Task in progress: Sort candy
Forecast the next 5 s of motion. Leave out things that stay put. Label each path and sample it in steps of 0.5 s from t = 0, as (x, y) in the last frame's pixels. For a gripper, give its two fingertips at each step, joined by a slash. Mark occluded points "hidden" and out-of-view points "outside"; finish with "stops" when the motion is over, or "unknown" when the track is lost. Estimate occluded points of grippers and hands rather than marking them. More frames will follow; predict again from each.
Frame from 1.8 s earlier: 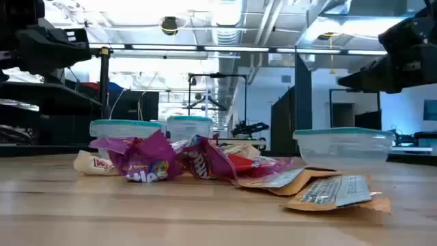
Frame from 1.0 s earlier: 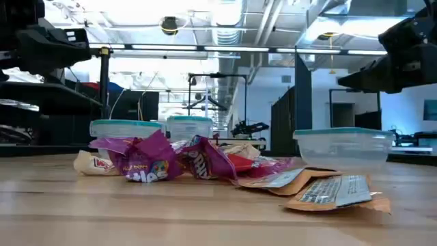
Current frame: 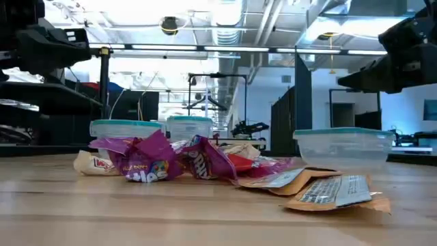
left gripper: (91, 55)/(68, 61) (91, 55)/(68, 61) (91, 55)/(68, 61) (91, 55)/(68, 61) (91, 55)/(68, 61) (91, 55)/(68, 61) (91, 55)/(68, 61) (91, 59)/(69, 64) (89, 72)/(71, 72) (105, 71)/(83, 72) (126, 65)/(98, 70)

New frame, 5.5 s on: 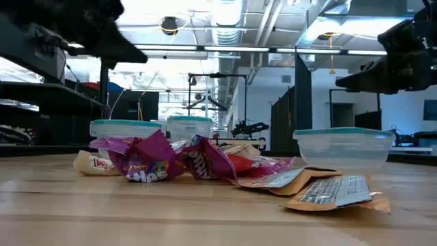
large clear container with teal lid: (343, 149) (343, 149) (343, 149) (343, 149) (334, 149) (317, 148) (312, 148) (312, 148) (313, 148) stops
left gripper: (147, 59)/(113, 68) (168, 72)/(131, 77) (175, 74)/(136, 79) (180, 74)/(141, 78) (184, 73)/(145, 77) (203, 72)/(163, 77) (251, 82)/(207, 85) (271, 115)/(240, 114) (264, 133)/(250, 132) (272, 120)/(258, 119) (288, 102)/(268, 102)
right gripper: (335, 83)/(344, 86) (336, 80)/(366, 101) (332, 67)/(370, 102) (338, 98)/(369, 121) (330, 125)/(356, 135) (301, 115)/(322, 120) (301, 99)/(311, 98) (322, 117)/(329, 118) (324, 128)/(333, 130) (328, 127)/(338, 130) (334, 121)/(345, 123)

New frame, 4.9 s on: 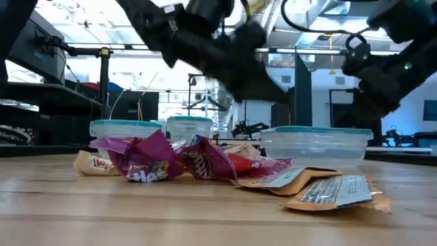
large clear container with teal lid: (315, 148) (319, 148) (319, 148) (318, 148) (313, 147) (311, 147) (310, 146) (309, 147) (309, 148) (308, 148) (304, 148)
left gripper: (290, 100)/(268, 100) (284, 111)/(270, 109) (302, 93)/(261, 97) (315, 124)/(291, 126) (321, 126)/(297, 126) (330, 126)/(306, 126) (340, 126)/(316, 126) (328, 126)/(309, 126) (312, 126)/(299, 126) (298, 126)/(290, 126) (296, 122)/(289, 121)
right gripper: (335, 126)/(346, 129) (330, 100)/(340, 99) (381, 118)/(389, 121) (368, 155)/(375, 161) (359, 143)/(367, 155) (357, 140)/(364, 152) (354, 138)/(360, 148) (348, 139)/(354, 149) (341, 142)/(347, 151) (340, 142)/(345, 152) (362, 134)/(367, 144)

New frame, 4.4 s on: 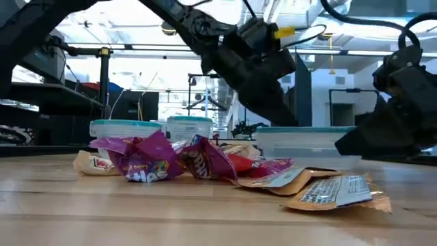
large clear container with teal lid: (309, 148) (305, 148) (300, 148) (302, 148) (304, 147) (305, 147) (299, 145) (303, 146) (309, 148) stops
left gripper: (298, 126)/(290, 126) (296, 123)/(290, 122) (294, 120)/(289, 118) (298, 122)/(291, 121) (301, 124)/(293, 124) (303, 124)/(294, 124) (302, 123)/(292, 123) (295, 117)/(284, 118) (309, 121)/(300, 120) (305, 99)/(299, 98) (278, 80)/(272, 79)
right gripper: (335, 143)/(341, 153) (357, 135)/(362, 146) (380, 127)/(384, 138) (353, 139)/(358, 148) (336, 148)/(341, 157) (354, 148)/(358, 158) (334, 141)/(338, 150) (330, 113)/(336, 121) (344, 88)/(351, 94) (345, 90)/(352, 95) (331, 90)/(338, 95)

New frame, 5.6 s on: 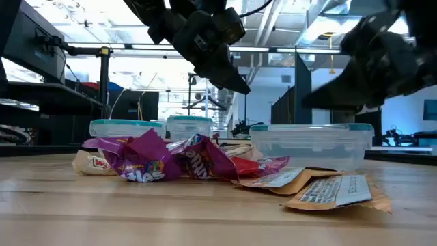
large clear container with teal lid: (311, 148) (309, 148) (308, 148) (307, 148) (307, 148) (307, 148) (298, 147) stops
left gripper: (249, 92)/(244, 92) (249, 94)/(244, 93) (258, 107)/(253, 107) (267, 120)/(261, 120) (269, 124)/(264, 124) (267, 122)/(262, 122) (259, 120)/(255, 120) (229, 129)/(226, 127) (244, 114)/(240, 113) (273, 117)/(265, 117) (299, 122)/(289, 123)
right gripper: (301, 102)/(309, 106) (294, 125)/(301, 126) (306, 124)/(313, 126) (318, 123)/(326, 126) (332, 124)/(340, 128) (346, 126)/(356, 131) (335, 116)/(342, 121) (339, 124)/(351, 130) (363, 102)/(373, 102) (369, 128)/(376, 131) (359, 152)/(365, 156)

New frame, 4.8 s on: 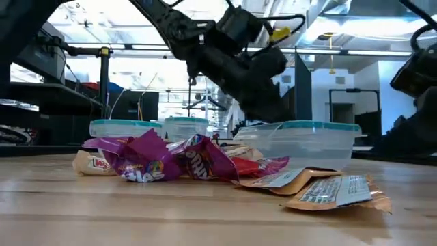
large clear container with teal lid: (299, 146) (303, 143) (306, 136) (306, 140) (305, 144) (305, 146) (305, 146) (301, 146) (295, 146) stops
left gripper: (292, 122)/(281, 122) (307, 120)/(295, 121) (303, 109)/(290, 112) (287, 99)/(277, 100) (271, 89)/(265, 88) (265, 95)/(259, 94) (265, 111)/(258, 111) (267, 121)/(256, 123) (265, 122)/(251, 125) (265, 110)/(255, 110) (264, 119)/(252, 120)
right gripper: (369, 151)/(376, 156) (345, 149)/(352, 150) (331, 130)/(340, 120) (328, 116)/(336, 111) (324, 102)/(331, 101) (322, 105)/(329, 106) (321, 119)/(329, 121) (325, 124)/(334, 127) (326, 127)/(337, 130) (328, 127)/(338, 130) (331, 127)/(340, 130)

